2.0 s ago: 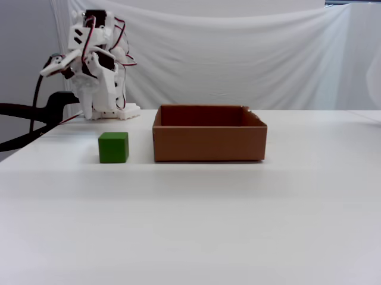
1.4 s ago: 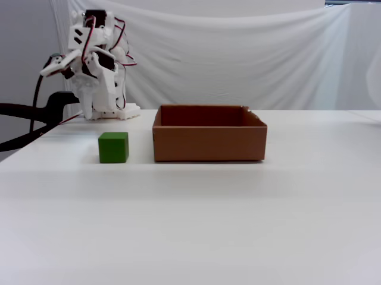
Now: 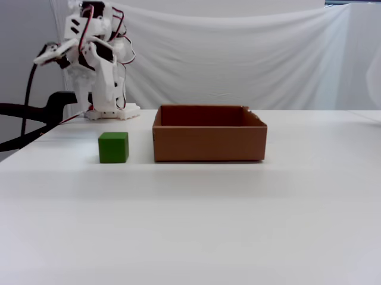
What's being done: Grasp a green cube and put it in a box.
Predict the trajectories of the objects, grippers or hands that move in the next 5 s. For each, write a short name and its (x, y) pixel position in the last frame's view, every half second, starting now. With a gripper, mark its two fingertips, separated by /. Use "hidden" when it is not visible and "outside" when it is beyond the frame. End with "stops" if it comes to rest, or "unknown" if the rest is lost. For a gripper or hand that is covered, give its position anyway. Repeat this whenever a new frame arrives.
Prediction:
green cube: (114, 147) (114, 147) (114, 147) (114, 147) (114, 147) (113, 147) (110, 145) (118, 112) (153, 86) (183, 94) (197, 116)
white robot gripper: (85, 112)/(112, 107) (82, 118)/(117, 115) (87, 128)/(125, 126) (95, 140)/(135, 139) (96, 150)/(135, 150) (97, 153)/(132, 154) (97, 151)/(127, 153) (104, 121)/(136, 119) (140, 94)/(171, 92) (169, 102)/(198, 101) (184, 124)/(212, 124)

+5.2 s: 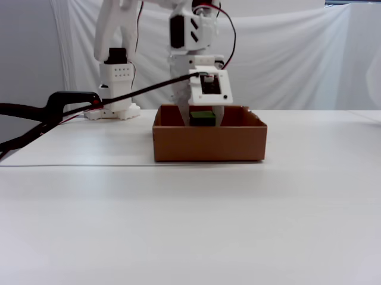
green cube: (202, 123) (201, 132) (198, 132) stops
white robot gripper: (189, 132)/(217, 132) (185, 135)/(215, 135) (176, 121)/(210, 121) (145, 120)/(173, 118) (114, 120)/(137, 116) (85, 119)/(104, 114) stops

